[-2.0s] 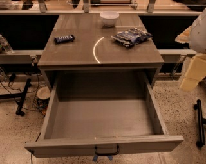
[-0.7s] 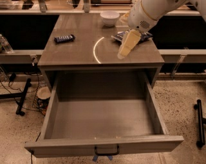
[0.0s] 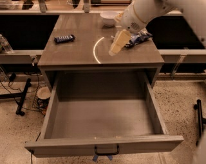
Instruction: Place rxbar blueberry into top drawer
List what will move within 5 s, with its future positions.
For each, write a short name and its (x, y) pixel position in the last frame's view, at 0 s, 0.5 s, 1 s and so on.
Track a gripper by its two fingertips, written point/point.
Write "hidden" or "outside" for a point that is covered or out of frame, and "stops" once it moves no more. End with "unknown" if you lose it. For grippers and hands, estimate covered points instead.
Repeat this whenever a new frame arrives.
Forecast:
robot gripper: (111, 54)/(115, 19) (91, 49)/(97, 18) (73, 45)/(82, 20) (65, 45)/(74, 25) (62, 45)/(69, 32) (64, 39)/(65, 36) (66, 37)/(65, 34) (65, 35)/(64, 33) (64, 31)/(62, 29) (58, 38)/(66, 25) (58, 43)/(69, 24)

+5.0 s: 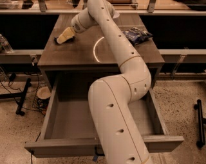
blue rxbar blueberry snack bar: (65, 39) (65, 39) (64, 39) (62, 38) (60, 33) (59, 23) hidden hidden hidden hidden hidden
robot gripper: (58, 43)/(69, 24) (61, 45)/(67, 34) (62, 44)/(64, 37) (63, 40)/(63, 36) (61, 34)/(62, 31) (61, 23)/(61, 20) outside outside outside outside outside

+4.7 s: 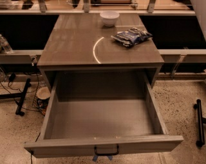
blue rxbar blueberry snack bar: hidden (104, 45) (103, 55) (103, 69) (103, 86) (101, 105) (99, 112) (97, 111) stops
robot gripper: outside (107, 45)/(108, 36) (106, 55)/(108, 46) (105, 70)/(107, 60) (105, 86)/(106, 77) (103, 107)/(105, 97) (100, 114)/(103, 105) (99, 113)/(101, 104) (103, 117)/(106, 95) (113, 119)/(116, 86) (129, 114)/(129, 85)

